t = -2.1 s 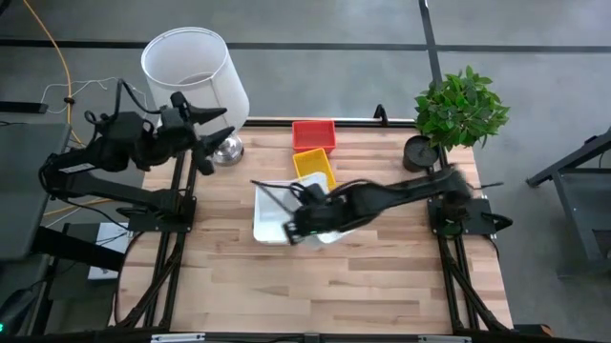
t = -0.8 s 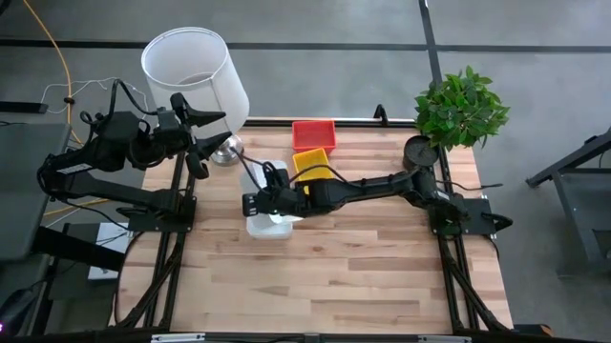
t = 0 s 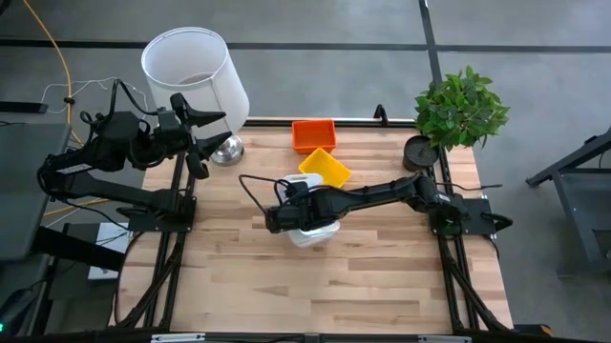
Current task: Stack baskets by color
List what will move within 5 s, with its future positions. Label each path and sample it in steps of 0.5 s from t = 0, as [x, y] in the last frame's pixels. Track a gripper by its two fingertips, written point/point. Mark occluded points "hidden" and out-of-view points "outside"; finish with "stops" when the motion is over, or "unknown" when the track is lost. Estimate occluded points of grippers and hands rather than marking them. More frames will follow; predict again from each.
robot's left gripper: [226, 114]/[232, 131] [228, 114]/[234, 132] [234, 116]/[240, 134] [234, 119]/[240, 136] [238, 124]/[242, 139] [266, 157]/[271, 166] [266, 168]/[271, 173] [253, 154]/[258, 160] [243, 149]/[247, 156] [245, 153]/[249, 160] [249, 160]/[252, 169]
robot's right gripper: [290, 212]/[290, 212] [301, 207]/[301, 207] [297, 210]/[300, 209] [309, 213]/[321, 204] [353, 208]/[354, 207] [361, 202]/[361, 202] [340, 205]/[340, 205] [341, 215]/[341, 215] [366, 174]/[366, 174] [350, 158]/[350, 158] [350, 163]/[350, 163]

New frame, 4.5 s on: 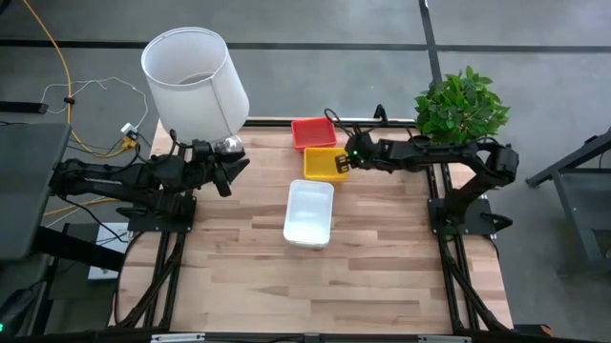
robot's left gripper: [245, 153]/[249, 160] [249, 160]/[252, 169] [244, 175]/[244, 176] [236, 189]/[236, 189] [240, 193]/[240, 193] stops
robot's right gripper: [350, 158]/[350, 158] [350, 163]/[350, 163] [345, 172]/[345, 172] [346, 174]/[346, 174] [346, 182]/[346, 182] [372, 201]/[372, 201] [389, 202]/[389, 202] [384, 198]/[384, 198] stops

